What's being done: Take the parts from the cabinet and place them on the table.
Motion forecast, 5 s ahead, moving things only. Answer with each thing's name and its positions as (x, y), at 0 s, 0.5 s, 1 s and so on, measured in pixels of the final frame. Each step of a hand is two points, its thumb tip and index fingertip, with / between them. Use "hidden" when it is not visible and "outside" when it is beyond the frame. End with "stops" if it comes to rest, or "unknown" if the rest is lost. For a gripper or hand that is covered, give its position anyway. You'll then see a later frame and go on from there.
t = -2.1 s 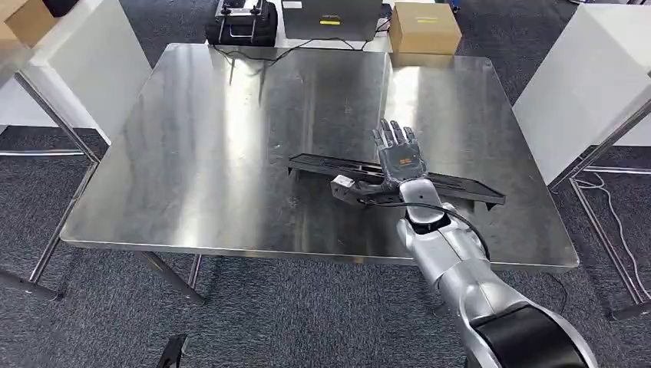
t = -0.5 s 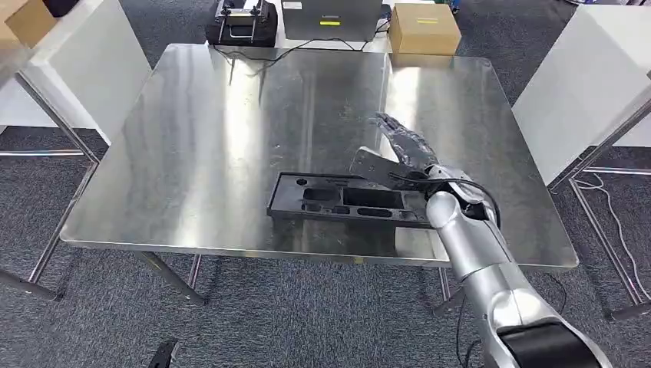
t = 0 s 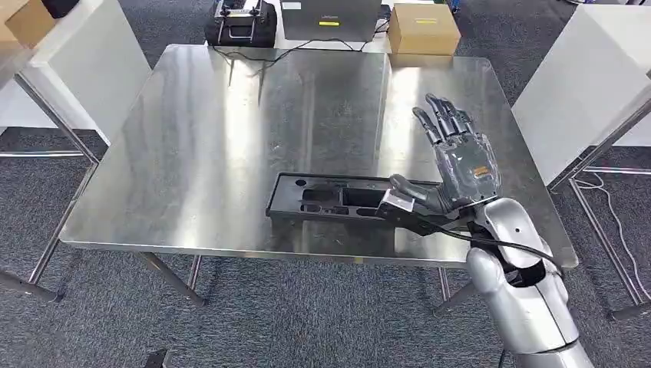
black plastic panel: (371, 200) (371, 200) (382, 206) (363, 201) (386, 195) (370, 179) (391, 167) (372, 146) (391, 129) (379, 105) (389, 86)
right robot hand: (393, 179)/(415, 110) (416, 233)/(446, 146) (434, 258)/(470, 175) (436, 302)/(471, 218) (442, 316)/(479, 231) (505, 344)/(519, 284) outside outside outside outside outside

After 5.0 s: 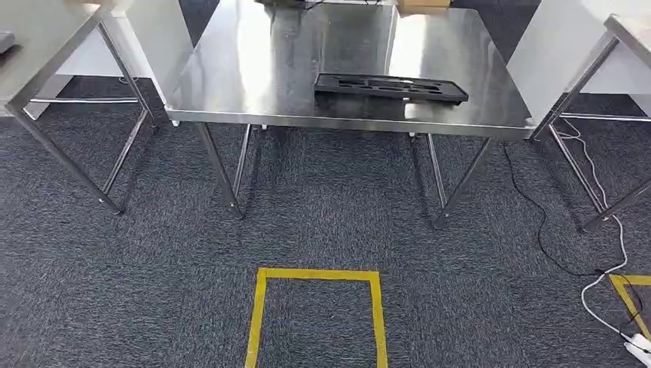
black plastic panel: (390, 87) (384, 69) (384, 54) (386, 41) (379, 26) (388, 15) (392, 8) (396, 1) (456, 9) (534, 18) hidden
robot's left hand: outside outside outside (282, 365) (282, 362) (284, 362) (284, 361) (287, 360) (287, 363) (291, 358) (293, 353)

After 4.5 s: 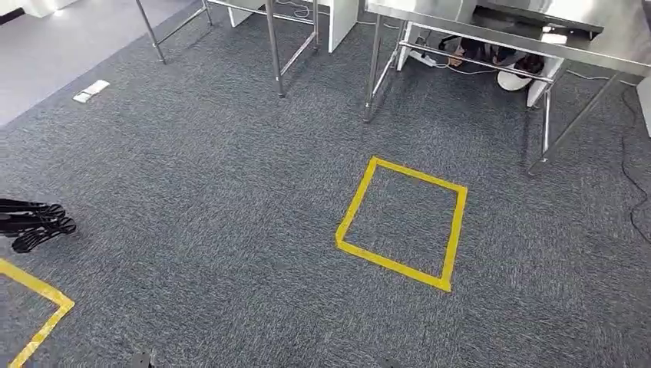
robot's left hand: (292, 357) (293, 353) (291, 355) (284, 354) (275, 359) outside outside outside outside stops

